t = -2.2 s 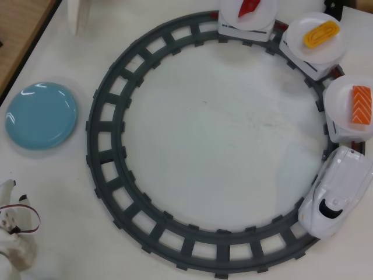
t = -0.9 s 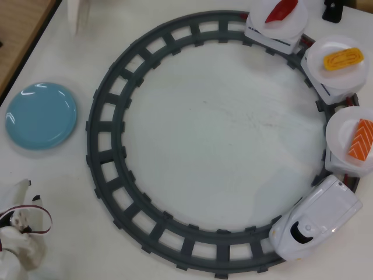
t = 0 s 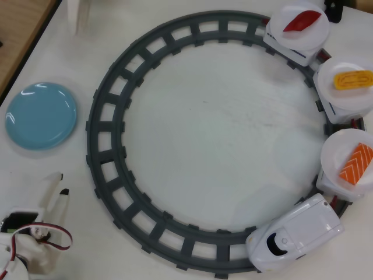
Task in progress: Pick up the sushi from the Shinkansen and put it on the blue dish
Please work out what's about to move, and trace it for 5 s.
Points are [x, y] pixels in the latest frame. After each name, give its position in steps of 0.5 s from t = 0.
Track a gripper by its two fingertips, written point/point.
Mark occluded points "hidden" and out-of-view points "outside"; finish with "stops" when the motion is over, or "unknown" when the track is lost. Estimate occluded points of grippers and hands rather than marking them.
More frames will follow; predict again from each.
orange salmon sushi: [357, 164] [352, 176] [346, 189] [337, 201] [328, 212] [316, 222] [304, 230] [290, 238] [277, 243] [261, 248] [245, 250]
yellow egg sushi: [354, 80] [358, 92] [360, 105] [361, 118] [361, 131] [359, 145] [356, 159] [353, 172] [348, 185] [340, 197] [330, 208]
red tuna sushi: [302, 21] [312, 27] [322, 36] [331, 45] [339, 55] [347, 66] [352, 78] [356, 91] [359, 104] [360, 116] [360, 130]
white toy Shinkansen engine: [295, 233] [282, 239] [268, 244] [253, 248] [237, 250] [222, 251] [208, 249] [193, 248] [180, 244] [167, 238] [155, 231]
white round plate: [352, 160] [348, 173] [342, 185] [336, 198] [328, 208] [317, 219] [305, 227] [292, 235] [279, 240] [265, 246] [249, 249]
white round plate: [347, 83] [351, 95] [354, 107] [356, 120] [356, 132] [355, 145] [352, 159] [348, 172] [343, 184] [336, 196] [328, 207]
white round plate: [300, 25] [309, 33] [318, 40] [327, 50] [335, 60] [342, 70] [347, 82] [352, 95] [354, 106] [356, 119] [356, 132]
left gripper: [62, 174]/[68, 190] [85, 165]/[87, 183] [119, 176]/[117, 199] [122, 189]/[121, 216] [123, 198]/[119, 229] [109, 204]/[102, 235] [118, 201]/[110, 233] [134, 197]/[126, 230] [155, 199]/[145, 231] [174, 206]/[165, 234] [179, 211]/[169, 239]

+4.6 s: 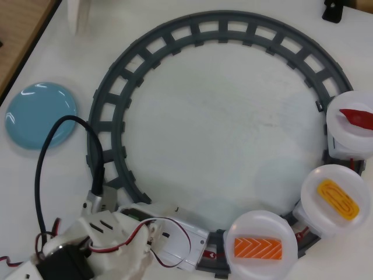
orange salmon sushi: [258, 249] [242, 250] [226, 251] [211, 250] [195, 248] [182, 244] [169, 240] [143, 218] [92, 171] [47, 133] [27, 133]
yellow egg sushi: [338, 199] [328, 210] [317, 221] [305, 230] [292, 237] [277, 242] [264, 247] [250, 249] [234, 250] [218, 250] [202, 248]
red tuna sushi: [360, 119] [360, 133] [359, 147] [357, 161] [353, 175] [347, 187] [341, 198] [332, 207] [321, 218] [309, 228] [296, 236]
white toy Shinkansen engine: [164, 237] [153, 229] [142, 220] [132, 210] [124, 199] [117, 188] [112, 178] [109, 168] [105, 157] [102, 145] [101, 133]
white round plate: [262, 247] [246, 249] [231, 250] [216, 250] [200, 248] [186, 244] [175, 239] [164, 233] [150, 225] [138, 217] [128, 208]
white round plate: [335, 199] [326, 209] [316, 219] [304, 228] [292, 235] [278, 241] [265, 246] [252, 248] [236, 249] [221, 250] [205, 248]
white round plate: [357, 121] [356, 135] [355, 148] [352, 161] [348, 174] [343, 186] [337, 197] [330, 206] [319, 216] [308, 226] [295, 233]
left gripper: [177, 208]/[168, 235] [179, 212]/[170, 240] [178, 219]/[167, 248] [176, 226]/[166, 256] [181, 224]/[171, 256] [183, 225]/[172, 254] [178, 227]/[169, 250] [150, 208]/[144, 228] [96, 159]/[96, 180] [50, 120]/[54, 142] [29, 121]/[35, 142]
right gripper: [74, 34]/[82, 29] [74, 34]/[82, 29] [74, 34]/[82, 29] [74, 34]/[82, 29] [74, 34]/[82, 29] [74, 34]/[82, 29] [74, 34]/[82, 29] [76, 35]/[84, 29] [82, 36]/[89, 30] [86, 37]/[93, 31] [85, 37]/[92, 31]

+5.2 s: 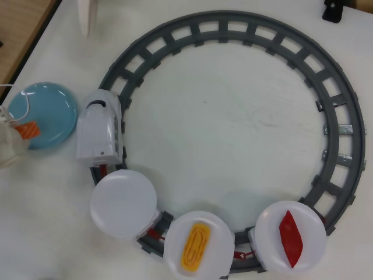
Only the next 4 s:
orange salmon sushi: [19, 132] [20, 113] [31, 107] [40, 107] stops
yellow egg sushi: [195, 247] [180, 242] [166, 236] [152, 228] [140, 220] [129, 210] [119, 199] [110, 187] [103, 175]
red tuna sushi: [291, 239] [276, 245] [260, 249] [244, 251] [228, 252] [212, 250] [196, 248] [180, 244] [166, 238]
white toy Shinkansen engine: [100, 128] [100, 116] [102, 104] [105, 94] [109, 84] [115, 74] [122, 65] [130, 57] [139, 49]
white round plate: [124, 204] [116, 192] [108, 180] [103, 168] [99, 156] [97, 143] [95, 130] [95, 117] [97, 104]
white round plate: [199, 247] [185, 243] [170, 238] [157, 231] [145, 223] [134, 213] [124, 204] [115, 192] [108, 180]
white round plate: [290, 236] [276, 242] [261, 246] [246, 249] [230, 250] [215, 249] [199, 247] [184, 243] [170, 238]
left gripper: [21, 121]/[27, 142] [22, 103]/[28, 122] [34, 97]/[39, 116] [41, 97]/[48, 116] [39, 96]/[47, 113] [35, 117]/[47, 139] [30, 155]/[46, 185] [11, 169]/[31, 197] [3, 195]/[22, 197]
right gripper: [85, 37]/[91, 31] [85, 37]/[91, 31] [81, 36]/[88, 30] [76, 34]/[83, 29] [75, 33]/[82, 27] outside outside outside [30, 64]/[61, 35]

